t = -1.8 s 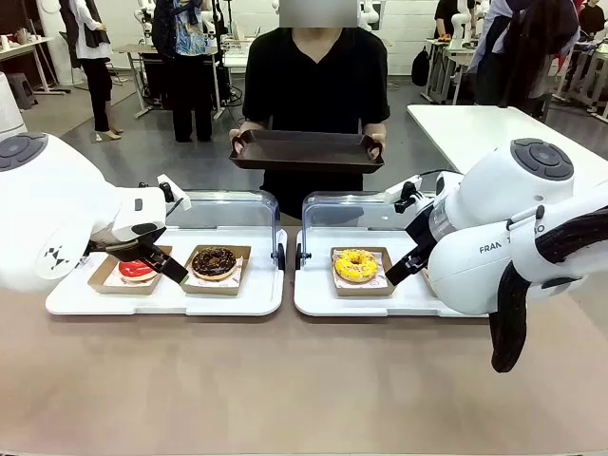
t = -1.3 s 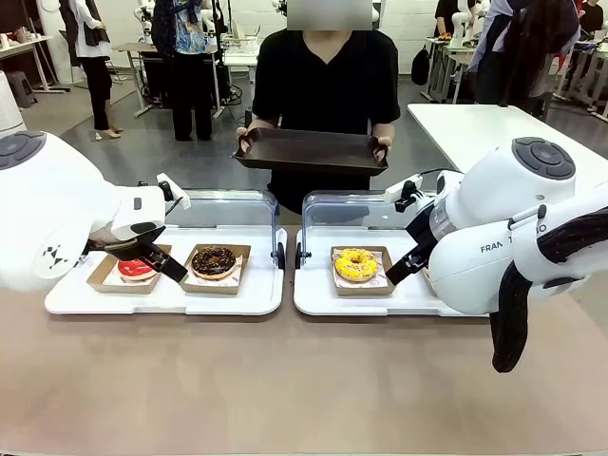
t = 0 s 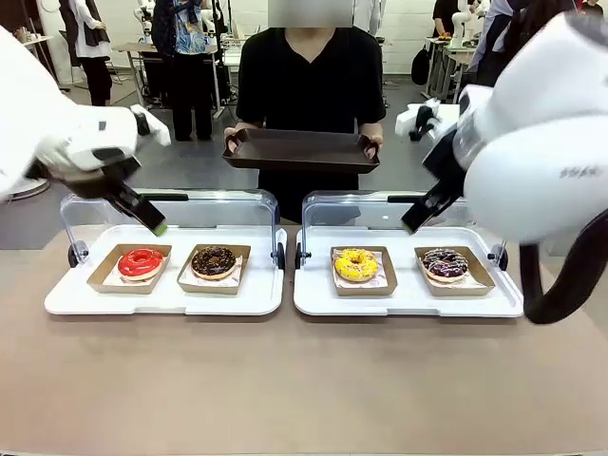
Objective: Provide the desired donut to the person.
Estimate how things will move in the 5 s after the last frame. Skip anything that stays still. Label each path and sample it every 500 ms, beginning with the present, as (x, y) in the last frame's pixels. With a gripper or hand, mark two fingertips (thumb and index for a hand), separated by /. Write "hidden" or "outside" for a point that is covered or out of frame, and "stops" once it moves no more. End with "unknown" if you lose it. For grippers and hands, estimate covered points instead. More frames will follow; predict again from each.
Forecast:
dark serving tray with handles: (301, 151) (301, 150) (301, 149) (300, 148) (300, 148) (300, 148) (300, 149) (299, 149) (294, 146) (287, 145) (280, 145)
hand on the left: (228, 133)/(233, 150) (228, 132)/(233, 149) (228, 131)/(233, 149) (227, 130)/(233, 148) (228, 130)/(233, 148) (229, 131)/(234, 148) (230, 131)/(233, 149) (229, 130)/(232, 148) (227, 130)/(229, 147) (219, 131)/(222, 148) (211, 133)/(214, 150)
hand on the right: (378, 140)/(371, 157) (378, 139)/(371, 155) (378, 138)/(369, 154) (377, 137)/(369, 153) (376, 137)/(369, 153) (377, 137)/(369, 153) (377, 137)/(370, 154) (375, 135)/(374, 154) (428, 101)/(440, 111) (442, 107)/(455, 121) (443, 125)/(455, 148)
robot's left gripper: (160, 234)/(128, 212) (118, 181)/(82, 157) (117, 183)/(81, 158) (101, 163)/(94, 155) (13, 157)/(37, 149) outside outside stops
robot's right gripper: (440, 206)/(405, 231) (466, 162)/(427, 189) (468, 161)/(428, 189) (460, 164)/(446, 183) (518, 149)/(527, 162) (566, 146)/(582, 158) (593, 148)/outside stops

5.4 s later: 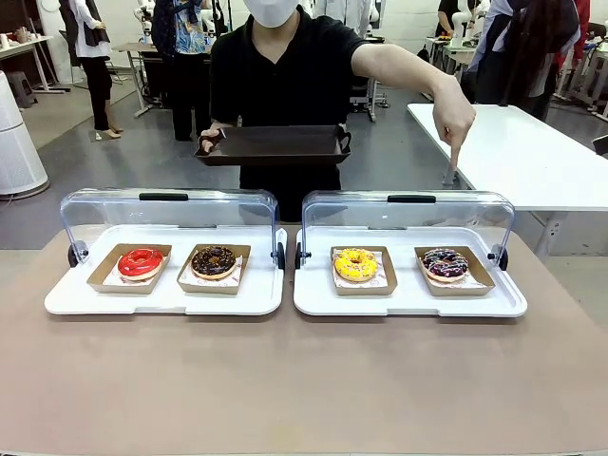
dark serving tray with handles: (274, 145) (279, 147) (284, 148) (289, 149) (294, 149) stops
hand on the left: (204, 134)/(208, 151) (210, 133)/(213, 151) (215, 133)/(218, 150) (220, 132)/(222, 150) (224, 131)/(226, 149) stops
hand on the right: (444, 139)/(454, 170) (449, 142)/(459, 170) (454, 146)/(463, 171) (459, 149)/(467, 172) (464, 148)/(471, 175) (464, 149)/(471, 178) (460, 149)/(468, 178) stops
robot's right gripper: (594, 150)/outside (591, 157)/outside (532, 206)/(565, 241) (505, 258)/(536, 292) (503, 257)/(533, 292) (501, 264)/(529, 298) (481, 277)/(503, 309) (476, 276)/(496, 308) (476, 276)/(496, 307) (473, 278)/(490, 310) (475, 274)/(491, 305)

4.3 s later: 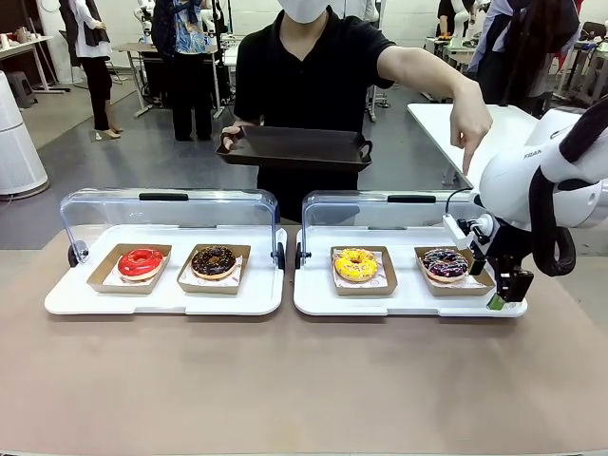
purple sprinkled donut in cardboard box: (451, 269) (451, 269) (451, 269) (451, 268) (450, 268) (462, 257) (477, 244) (487, 226) (480, 190) (474, 161) (475, 160)
hand on the left: (225, 130)/(228, 148) (227, 130)/(230, 147) (227, 130)/(230, 147) (227, 130)/(230, 148) (228, 130)/(231, 148) (228, 130)/(231, 148) (228, 131)/(231, 149) (229, 131)/(231, 149) (234, 132)/(230, 149) (237, 133)/(227, 151) (231, 139)/(219, 158)
hand on the right: (457, 146)/(465, 175) (456, 146)/(464, 176) (458, 146)/(465, 175) (457, 147)/(465, 176) (457, 148)/(465, 177) (437, 147)/(437, 176) (411, 145)/(402, 174) (388, 142)/(374, 170) (374, 134)/(372, 161) (367, 130)/(372, 155) (381, 136)/(379, 162)
robot's right gripper: (473, 277)/(492, 309) (474, 276)/(491, 307) (475, 274)/(490, 304) (478, 289)/(480, 294) (477, 289)/(480, 296) (477, 291)/(477, 292) (497, 284)/(498, 285) (538, 232)/(539, 233) (529, 175)/(529, 175) (518, 168)/(518, 169) (519, 167)/(520, 167)

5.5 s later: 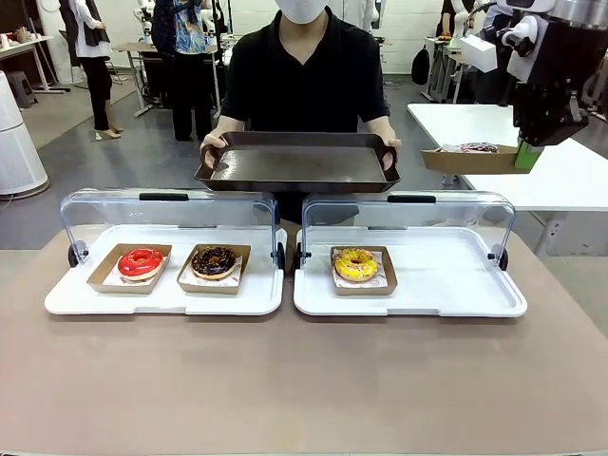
purple sprinkled donut in cardboard box: (476, 159) (465, 153) (455, 148) (408, 142) (362, 136) (342, 149) (339, 159) (339, 161) (337, 160) (335, 158) (333, 156)
hand on the right: (396, 142)/(387, 168) (397, 144)/(387, 169) (398, 145)/(388, 170) (397, 144)/(386, 168) (396, 142)/(384, 166) (395, 142)/(384, 166) (395, 144)/(384, 167) (395, 145)/(384, 168) (391, 144)/(381, 166) (387, 142)/(377, 162) (381, 140)/(374, 159)
robot's right gripper: (519, 167)/(520, 167) (519, 167)/(520, 167) (498, 155)/(499, 156) (408, 126)/(409, 127) (368, 131)/(369, 131) (366, 158)/(366, 158) (363, 159)/(369, 175) (361, 152)/(369, 173) (361, 151)/(369, 173) (374, 157)/(384, 177) (501, 164)/(529, 190)

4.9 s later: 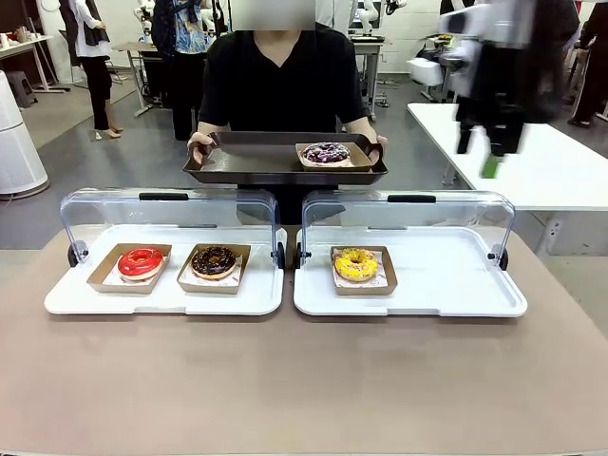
purple sprinkled donut in cardboard box: (333, 157) (336, 155) (340, 153) (343, 152) stops
dark serving tray with handles: (286, 159) (295, 156) (304, 154) (308, 153) stops
hand on the left: (212, 142)/(199, 162) (225, 142)/(215, 160) (238, 141)/(231, 158) (242, 140)/(236, 157) (244, 139)/(238, 156) (245, 138)/(238, 155) (244, 138)/(237, 155) (244, 138)/(237, 155) (236, 127)/(228, 151) (225, 122)/(220, 152) (219, 139)/(221, 165)
hand on the right: (383, 141)/(373, 160) (376, 136)/(374, 158) (368, 131)/(375, 156) (373, 132)/(377, 155) (376, 133)/(379, 154) (373, 131)/(379, 153) (374, 132)/(378, 154) stops
robot's right gripper: (472, 158)/(496, 181) (548, 200)/(574, 230) (543, 200)/(568, 230) (544, 201)/(570, 230) (544, 201)/(570, 230) (558, 169)/(579, 193) (605, 163)/outside outside outside stops

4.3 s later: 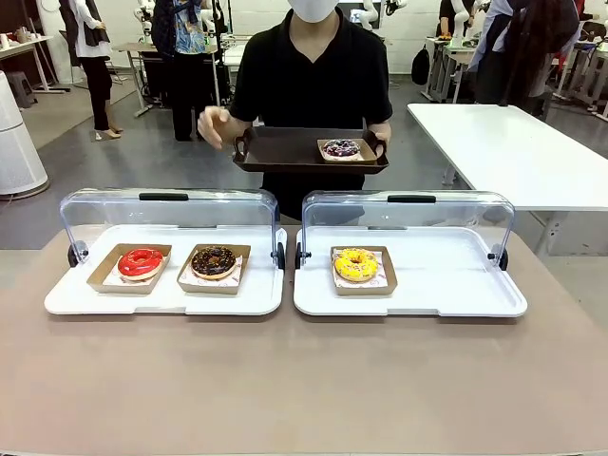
purple sprinkled donut in cardboard box: (346, 150) (345, 149) (344, 149) (343, 148) (336, 149) (329, 149) (333, 148) (340, 148) stops
dark serving tray with handles: (311, 150) (310, 150) (309, 149) (308, 149) (301, 150) (294, 152) (298, 151) (304, 150) stops
hand on the left: (227, 116)/(219, 146) (221, 132)/(221, 160) (215, 148)/(222, 174) (209, 164)/(223, 187) (205, 165)/(219, 187) (200, 165)/(215, 186) (198, 166)/(212, 187) (201, 166)/(215, 187) (203, 166)/(217, 187) stops
hand on the right: (378, 135)/(380, 154) (377, 134)/(379, 153) (376, 134)/(377, 152) (375, 133)/(376, 151) (368, 133)/(370, 151) (361, 132)/(363, 152) (367, 132)/(369, 152) (373, 132)/(375, 151) stops
robot's left gripper: outside outside outside outside outside (28, 181)/(58, 152) (117, 253)/(141, 219) (145, 285)/(167, 249) (146, 285)/(168, 249) (146, 285)/(167, 249) (140, 282)/(155, 250)

